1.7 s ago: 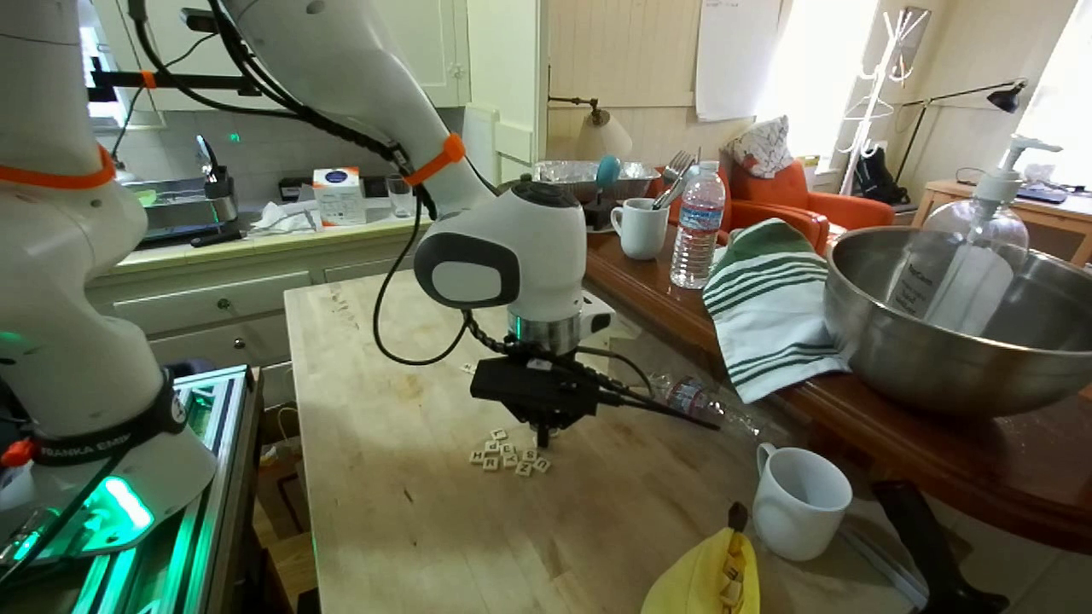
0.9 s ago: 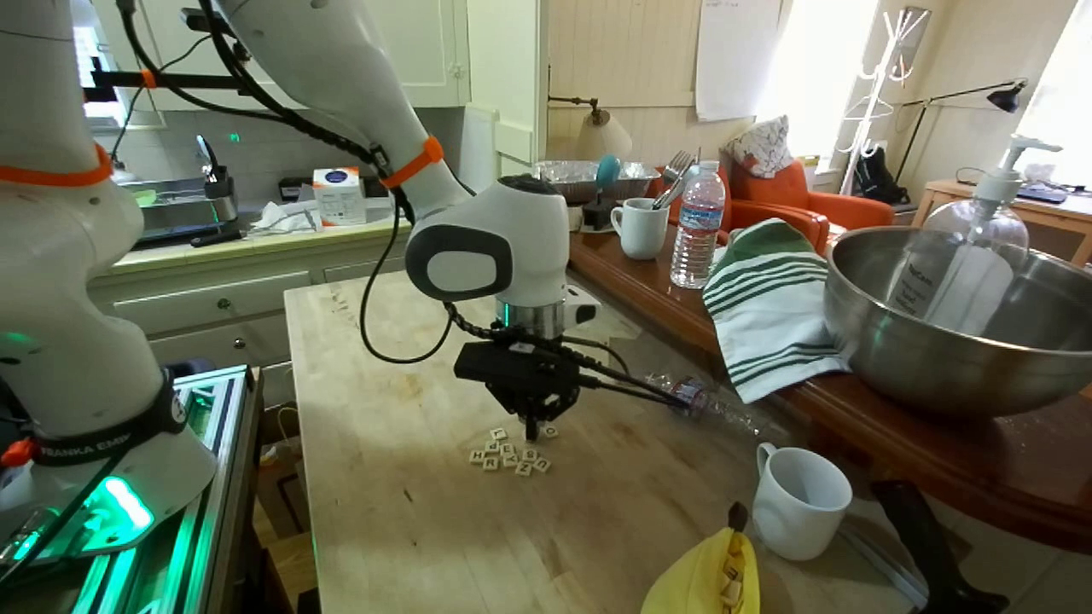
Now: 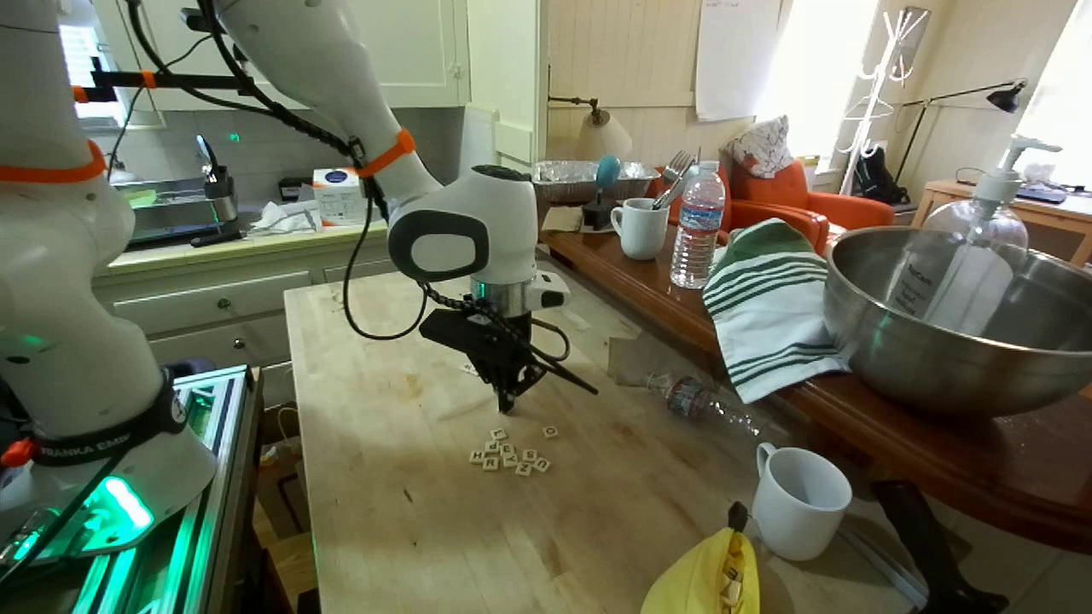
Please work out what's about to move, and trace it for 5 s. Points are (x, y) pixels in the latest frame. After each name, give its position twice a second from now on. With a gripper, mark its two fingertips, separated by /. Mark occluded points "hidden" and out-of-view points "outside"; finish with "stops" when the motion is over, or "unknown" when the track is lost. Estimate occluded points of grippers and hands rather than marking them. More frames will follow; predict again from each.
cream letter tile: (505, 408) (497, 395) (492, 387) (490, 383) (487, 379) stops
gripper: (507, 409)/(507, 409) (499, 395)/(499, 395) (493, 387)/(493, 387) (491, 384)/(491, 384) (490, 381)/(489, 381) stops

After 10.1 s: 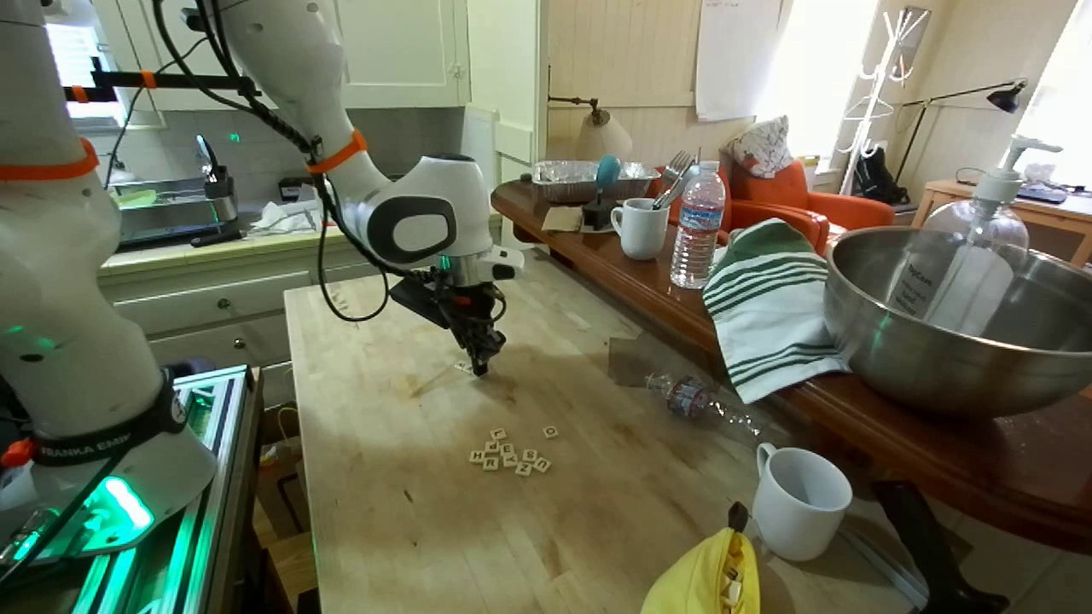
gripper: (482, 372)/(482, 372) (482, 372)/(482, 372) (481, 372)/(480, 372) (479, 372)/(479, 372) (476, 366)/(476, 365) (478, 356)/(477, 356) (477, 355)/(456, 344) (466, 348)/(429, 330) (456, 341)/(418, 322) (459, 331)/(420, 313) (458, 332)/(420, 314)

